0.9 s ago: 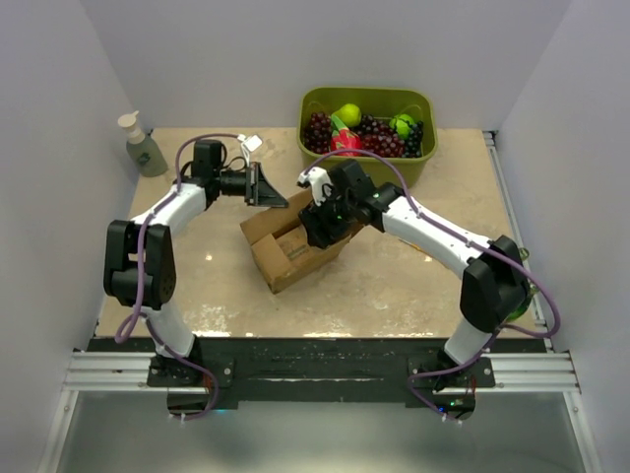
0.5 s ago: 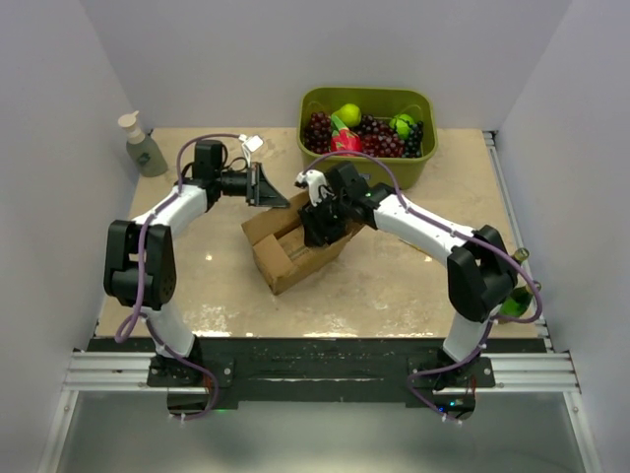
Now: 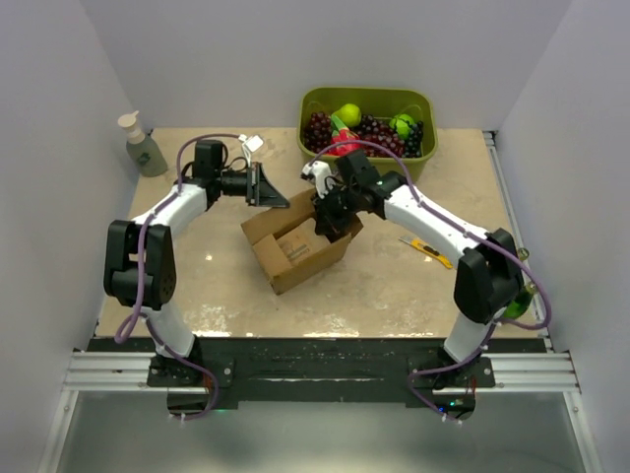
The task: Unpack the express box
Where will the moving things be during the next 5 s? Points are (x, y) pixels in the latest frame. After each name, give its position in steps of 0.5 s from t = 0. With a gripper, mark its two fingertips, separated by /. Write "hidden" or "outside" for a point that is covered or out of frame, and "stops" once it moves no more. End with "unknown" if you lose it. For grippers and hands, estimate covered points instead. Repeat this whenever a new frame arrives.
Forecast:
large open cardboard box: (299, 242) (296, 251) (287, 243) (290, 240) (292, 240) (296, 249) (296, 262) (294, 276) (292, 283) (290, 279) (294, 267)
small brown carton: (303, 244) (310, 205) (388, 179) (380, 244) (372, 258) stops
small brown carton: hidden (298, 256) (292, 251) (293, 247) (293, 248) (299, 257) (300, 268) (298, 279) (295, 286) (296, 281) (302, 261)
robot's left gripper: (289, 204)/(289, 204) (289, 208)/(289, 208) (277, 202)/(277, 202) (298, 209)/(298, 209) (289, 205)/(289, 205) (292, 217)/(292, 217) (288, 221)/(288, 221) (283, 234)/(283, 234) (275, 240)/(275, 240) (274, 240)/(274, 240) (273, 225)/(273, 225)
robot's right gripper: (318, 230)/(318, 229) (332, 187)/(333, 187) (417, 168)/(418, 167) (393, 237)/(394, 236) (365, 171)/(377, 162) (312, 236)/(316, 231) (326, 271)/(331, 265) (302, 279)/(317, 263) (304, 288)/(322, 268) (311, 275)/(311, 274) (312, 244)/(312, 244)

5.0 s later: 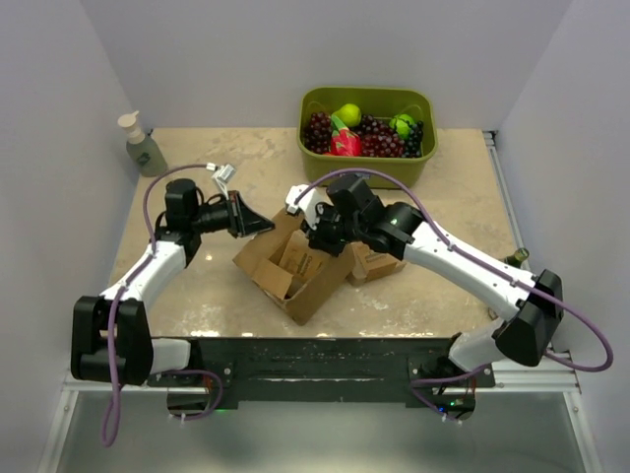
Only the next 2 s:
large open cardboard box: (294, 266) (285, 250) (263, 233) (255, 230) (255, 230)
small brown carton: (372, 258) (372, 258) (372, 258) (368, 261) (360, 265)
small brown carton: (302, 259) (300, 195) (340, 196) (347, 230) (337, 226)
robot's left gripper: (273, 224)/(273, 224) (269, 213)/(269, 213) (238, 200)/(238, 200) (227, 200)/(245, 197) (209, 178)/(232, 180)
robot's right gripper: (311, 242)/(312, 241) (313, 175)/(313, 174) (373, 170)/(373, 170) (370, 218)/(370, 218) (374, 195)/(404, 182)

